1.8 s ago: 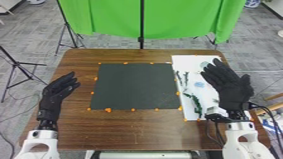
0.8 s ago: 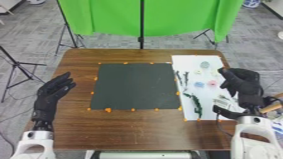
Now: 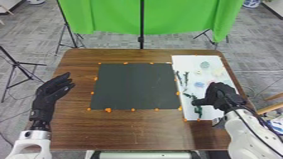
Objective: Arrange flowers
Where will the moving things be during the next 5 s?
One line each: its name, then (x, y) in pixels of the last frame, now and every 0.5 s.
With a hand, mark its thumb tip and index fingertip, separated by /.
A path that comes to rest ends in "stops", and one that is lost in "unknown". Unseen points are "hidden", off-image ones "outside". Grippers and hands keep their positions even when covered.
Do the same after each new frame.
thick dark green stem: (195, 104) (195, 104) (195, 104) (195, 105) (195, 105) (197, 103) (192, 96) (164, 82) (125, 77) (110, 85) (108, 92)
left hand: (66, 88)/(74, 84) (68, 89)/(75, 85) (69, 90)/(76, 86) (70, 90)/(77, 86) (71, 91)/(78, 87) (72, 91)/(79, 87) (66, 89)/(73, 86) (52, 88)/(60, 85) (48, 91)/(54, 89) (56, 92)/(62, 90) (60, 93)/(67, 91)
right hand: (192, 103)/(207, 95) (195, 102)/(203, 97) (195, 103)/(202, 99) (196, 104)/(202, 100) (197, 105)/(201, 102) (197, 103)/(201, 100) (191, 95)/(194, 92) (163, 83)/(166, 80) (122, 77)/(125, 74) (108, 85)/(112, 82) (107, 91)/(110, 87)

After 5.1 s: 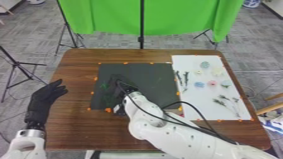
light green branching sprig: (227, 104) (227, 104) (227, 104) (227, 104) (227, 104) (227, 104) (227, 104) (227, 104) (226, 88) (185, 76) (145, 76)
left hand: (61, 93)/(68, 91) (62, 93)/(69, 91) (63, 93)/(70, 91) (62, 94)/(68, 92) (60, 95)/(66, 93) (57, 97)/(64, 95) (58, 98)/(64, 96) (59, 99)/(65, 97) stops
right hand: (107, 92)/(110, 88) (107, 92)/(111, 88) (108, 92)/(112, 85) (133, 92)/(139, 84) (174, 91)/(184, 85) (215, 91)/(228, 86) (226, 97)/(236, 93) (229, 106)/(234, 101) (230, 89)/(236, 86) (189, 77)/(195, 74) (149, 78)/(155, 75)

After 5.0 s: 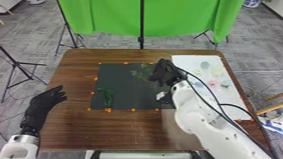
light green branching sprig: (145, 76) (126, 86) (126, 88) (127, 90) (127, 92) (127, 94) (126, 94) (127, 94) (131, 96) stops
left hand: (60, 99)/(66, 98) (61, 100)/(68, 98) (63, 101)/(69, 99) (64, 101)/(70, 100) (64, 102)/(71, 100) (65, 102)/(71, 101) (66, 103)/(72, 101) stops
right hand: (149, 78)/(155, 75) (130, 88)/(135, 85) (130, 90)/(135, 87) (130, 92)/(135, 89) (130, 94)/(135, 91) (130, 96)/(135, 93) (129, 96)/(135, 92) (129, 96)/(135, 89) (131, 95)/(137, 87) (132, 94)/(139, 87) (132, 94)/(140, 87)

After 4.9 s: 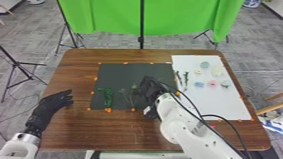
dark green forked sprig: (183, 81) (183, 81) (183, 81) (183, 81) hidden (183, 81) (183, 81) (183, 81) (183, 81) (182, 79) (181, 70)
left hand: (67, 104)/(73, 102) (67, 104)/(74, 102) (67, 104)/(74, 103) (68, 104)/(74, 103) (68, 105)/(74, 103) (63, 100)/(69, 98) (62, 100)/(69, 98) (62, 100)/(69, 99) (64, 101)/(71, 100) stops
right hand: (133, 93)/(141, 87) (129, 96)/(138, 89) (126, 100)/(136, 92) (132, 91)/(143, 83) (153, 64)/(166, 59) (173, 64)/(184, 57) (175, 72)/(185, 66) (176, 79)/(185, 73) (177, 80)/(182, 77) (176, 78)/(180, 75) (176, 68)/(180, 64)

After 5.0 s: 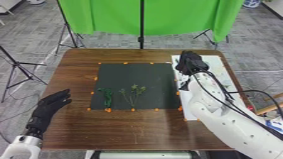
dark green forked sprig: (181, 70) (165, 85) (158, 94) (157, 97) (157, 99) (157, 99) (156, 99) (155, 98) (153, 98) stops
right hand: (176, 68)/(180, 64) (161, 83)/(165, 79) (155, 91)/(159, 88) (154, 95)/(158, 91) (153, 96)/(158, 92) (153, 96)/(157, 92) (153, 96)/(158, 91) (152, 96)/(158, 90) (152, 95)/(159, 88) (163, 92)/(169, 85) (180, 88)/(187, 82)

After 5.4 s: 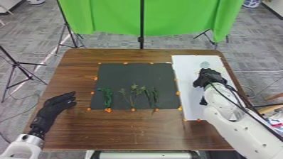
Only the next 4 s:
light blue flower: hidden hidden (155, 51) (95, 64) (95, 74) (95, 85) (95, 93) stops
left hand: (69, 104)/(76, 103) (69, 104)/(75, 103) (61, 102)/(68, 101) (55, 101)/(61, 99) (57, 98)/(64, 97) (59, 95)/(67, 94) (61, 94)/(69, 92) (56, 99)/(62, 96) (54, 102)/(61, 100)
right hand: (194, 85)/(200, 80) (195, 87)/(199, 83) (153, 54)/(155, 48) (94, 66)/(92, 60) (94, 75)/(91, 68) (94, 83)/(91, 76) (96, 89)/(91, 81) (123, 53)/(124, 39) (187, 65)/(194, 54)

